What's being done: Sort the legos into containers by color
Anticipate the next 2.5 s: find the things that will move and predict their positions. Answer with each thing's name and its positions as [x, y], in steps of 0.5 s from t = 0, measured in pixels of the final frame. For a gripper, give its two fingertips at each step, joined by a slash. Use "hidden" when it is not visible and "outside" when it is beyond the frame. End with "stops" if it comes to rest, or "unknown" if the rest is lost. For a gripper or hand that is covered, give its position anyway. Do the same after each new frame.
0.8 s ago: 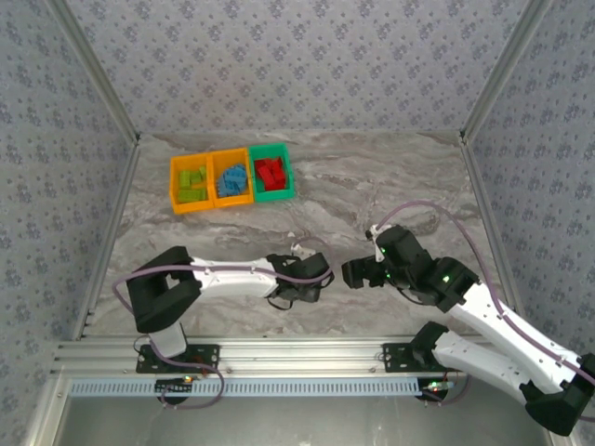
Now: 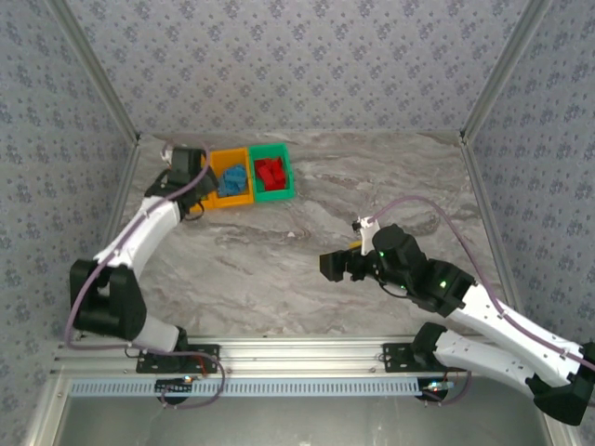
robot's left gripper: [189, 186]/[207, 178] [185, 173]/[208, 162] [178, 198]/[210, 190] [161, 231]/[196, 226] [160, 225]/[193, 219] [170, 218]/[201, 215]
robot's right gripper: [321, 257]/[349, 248] [325, 253]/[356, 245] [394, 229]/[432, 236] [415, 229]/[447, 237] [403, 214]/[435, 218] [401, 214]/[433, 218]

